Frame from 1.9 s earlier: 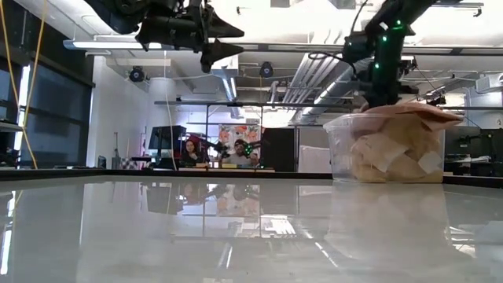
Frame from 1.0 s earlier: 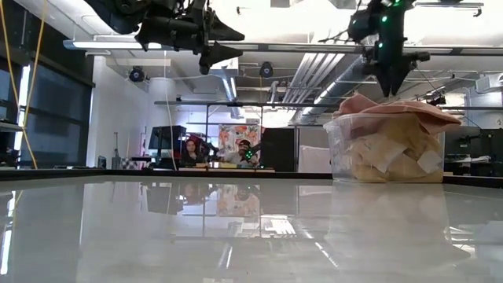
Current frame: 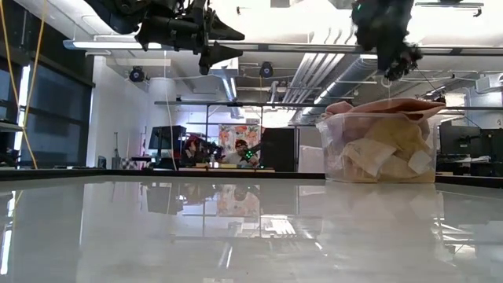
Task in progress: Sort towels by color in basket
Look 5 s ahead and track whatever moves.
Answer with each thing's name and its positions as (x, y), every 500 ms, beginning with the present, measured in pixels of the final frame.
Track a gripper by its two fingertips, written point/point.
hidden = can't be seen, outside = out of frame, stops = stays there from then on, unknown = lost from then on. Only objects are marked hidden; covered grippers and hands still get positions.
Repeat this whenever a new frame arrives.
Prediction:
robot's left gripper: (242, 52)/(244, 39) (242, 52)/(244, 39) (242, 52)/(244, 39) (242, 52)/(244, 40) (243, 52)/(244, 40) (243, 52)/(244, 41) (243, 52)/(244, 41) (242, 55)/(244, 44) (241, 54)/(243, 42) (241, 43)/(243, 28) (244, 42)/(246, 25)
robot's right gripper: (378, 77)/(379, 77) (424, 103)/(425, 103) (383, 104)/(383, 104) (374, 98)/(374, 98) (420, 104)/(420, 104) (389, 132)/(389, 132) (373, 113)/(373, 113) (359, 138)/(359, 138) (374, 98)/(374, 98) (379, 31)/(379, 31) outside

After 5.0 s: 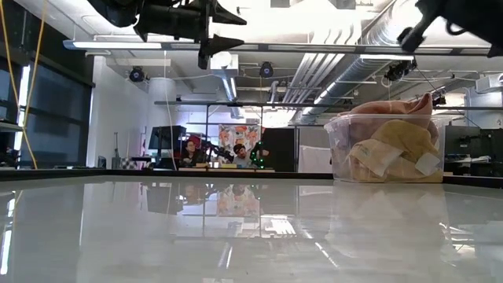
robot's left gripper: (244, 42)/(246, 25) (241, 53)/(245, 36) (240, 56)/(245, 39) (240, 56)/(245, 39) (240, 52)/(243, 33) (240, 53)/(242, 38) (229, 51)/(232, 36) outside outside (120, 27)/(100, 14) (122, 60)/(105, 49)
robot's right gripper: outside outside (410, 56)/(410, 56) (401, 80)/(401, 80) stops

